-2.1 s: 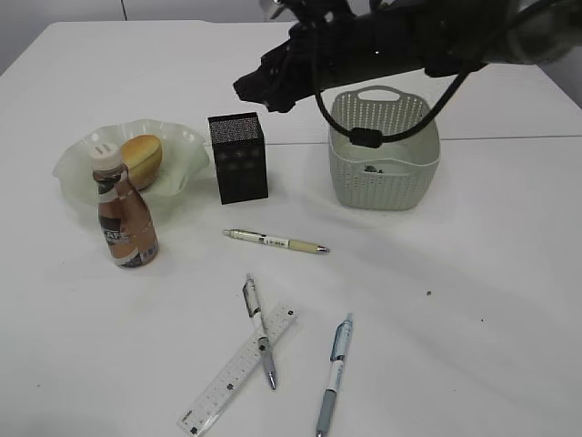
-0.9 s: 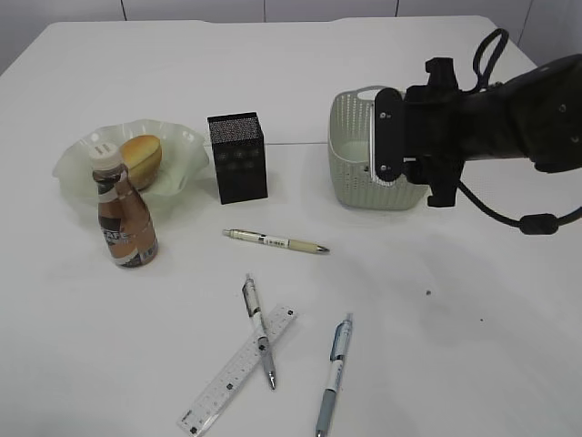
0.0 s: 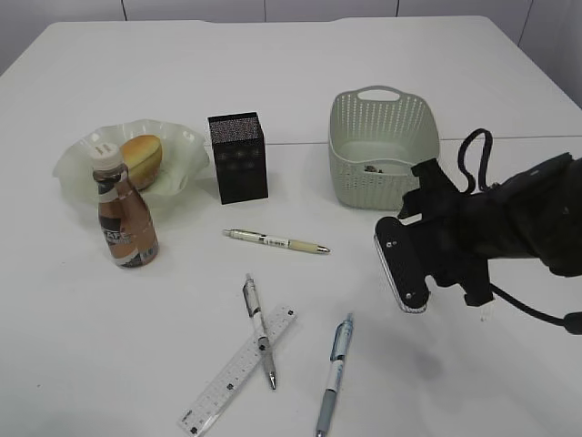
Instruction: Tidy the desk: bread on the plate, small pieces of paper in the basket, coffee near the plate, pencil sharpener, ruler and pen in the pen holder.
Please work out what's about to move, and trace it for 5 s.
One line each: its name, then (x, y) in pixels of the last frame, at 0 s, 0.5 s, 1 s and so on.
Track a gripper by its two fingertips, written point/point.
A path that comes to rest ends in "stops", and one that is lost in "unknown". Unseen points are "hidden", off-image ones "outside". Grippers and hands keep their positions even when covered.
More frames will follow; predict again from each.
robot's left gripper: outside outside outside outside outside outside outside/(21, 325) (33, 298)/(80, 308) (129, 297)/(171, 314) (179, 304)/(218, 327) (213, 337)/(251, 364)
robot's right gripper: (418, 257)/(401, 217) (406, 276)/(391, 229) (382, 308)/(382, 279) (367, 347)/(381, 320) (317, 327)/(345, 315) (311, 324)/(342, 318) (337, 264)/(368, 263) (414, 229)/(445, 232) (439, 220)/(469, 224) (449, 223)/(479, 226) (449, 223)/(478, 226)

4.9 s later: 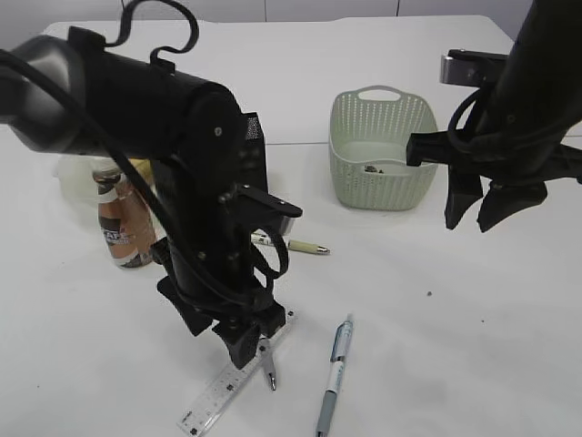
robot's left gripper: (206, 334)/(243, 361) (221, 343)/(258, 370) (228, 337)/(265, 363) (227, 348)/(263, 374) (224, 356)/(259, 384) (223, 358)/(258, 386) (225, 359)/(259, 387) (225, 362)/(259, 389) (233, 367)/(253, 383) (232, 369)/(250, 383) (228, 368)/(245, 383)

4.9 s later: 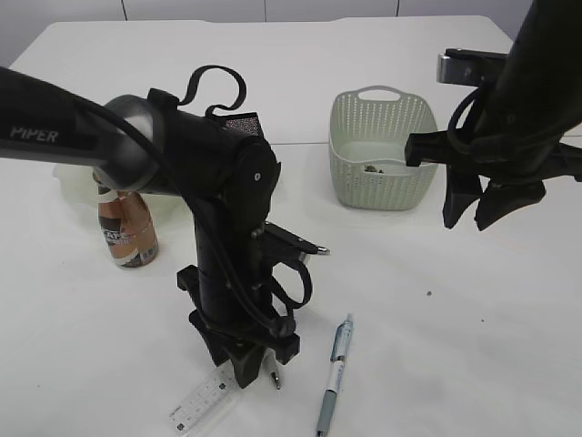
clear plastic ruler: (236, 365) (232, 367) (222, 333) (218, 272) (225, 179) (225, 93) (234, 61) (239, 70) (240, 82) (239, 87) (239, 91)
robot's left gripper: (230, 366)/(248, 381) (229, 372)/(247, 386) (211, 354)/(231, 369) (200, 266)/(221, 279) (225, 183)/(245, 193) (218, 93)/(238, 99) (228, 61)/(247, 66) (239, 60)/(255, 63) (241, 87)/(256, 90) stops
robot's right gripper: (448, 222)/(476, 224) (447, 221)/(476, 223) (448, 221)/(477, 223) (448, 221)/(477, 223) (448, 221)/(477, 223) (456, 219)/(485, 220) (459, 218)/(488, 219) (473, 213)/(502, 212) (473, 213)/(502, 211) (470, 208)/(498, 207) (469, 207)/(497, 206)

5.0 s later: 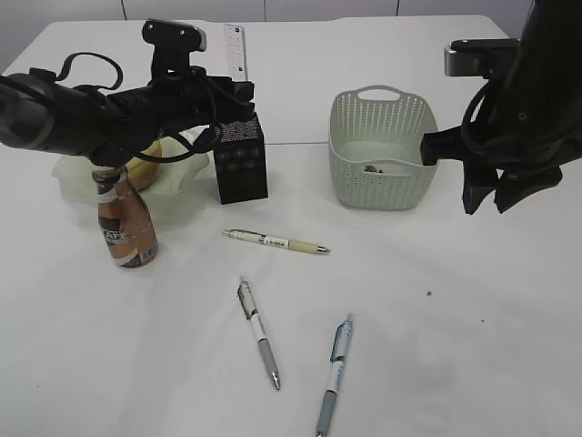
clear plastic ruler: (239, 91) (233, 131) (229, 156) stops
robot's left gripper: (239, 87)/(254, 90) (237, 87)/(256, 91) (237, 87)/(256, 91) (219, 60)/(240, 64) (164, 46)/(189, 49) (131, 101)/(155, 104) (85, 107)/(112, 110) (113, 115)/(139, 116) (115, 91)/(142, 91) (74, 68)/(103, 68) (60, 64)/(89, 65)
robot's right gripper: (469, 207)/(497, 206) (468, 206)/(496, 204) (467, 205)/(495, 203) (467, 205)/(495, 203) (470, 208)/(498, 206) (474, 212)/(502, 210) (484, 229)/(512, 225) (453, 240)/(482, 242) (407, 256)/(437, 261) (337, 287)/(364, 297) (333, 309)/(358, 318)

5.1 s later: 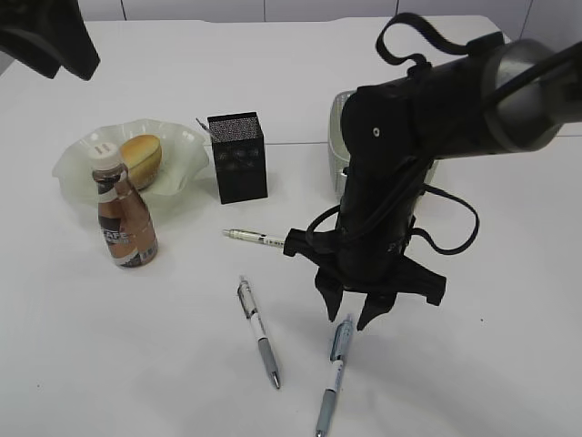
robot's right gripper: (331, 318)/(356, 327) (326, 342)/(350, 349) (324, 356)/(348, 363) (324, 361)/(348, 368) (324, 361)/(349, 367) (325, 362)/(349, 367) (317, 347)/(341, 352) (319, 355)/(344, 359) (320, 355)/(344, 359) (321, 359)/(345, 363) (317, 365)/(341, 369)

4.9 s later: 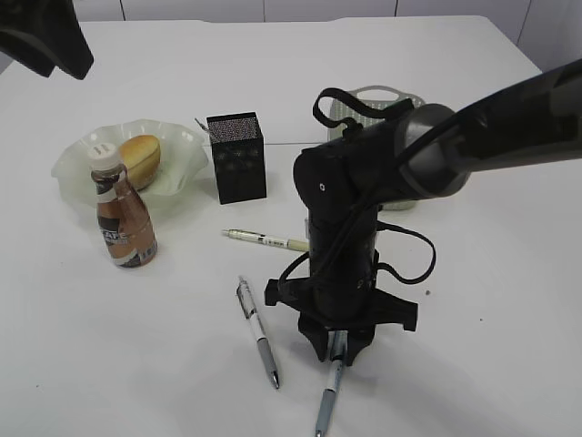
light blue pen: (335, 376) (335, 376) (333, 377) (331, 377) (328, 377) (326, 374) (303, 287) (275, 201) (239, 121) (214, 67) (213, 44)
robot's left gripper: (55, 63)/(82, 64) (55, 63)/(82, 64) (55, 63)/(82, 64) (55, 63)/(82, 64) (55, 63)/(82, 64) (54, 62)/(80, 64) (54, 62)/(80, 64) (52, 62)/(79, 64) (38, 57)/(65, 61) (34, 56)/(61, 60) (37, 64)/(64, 69)
robot's right gripper: (320, 363)/(344, 367) (317, 368)/(342, 373) (319, 374)/(344, 377) (328, 382)/(336, 383) (317, 369)/(325, 369) (318, 377)/(326, 376) (293, 314)/(300, 311) (266, 185)/(273, 181) (223, 122)/(230, 118) (203, 63)/(210, 60) (204, 42)/(210, 39)

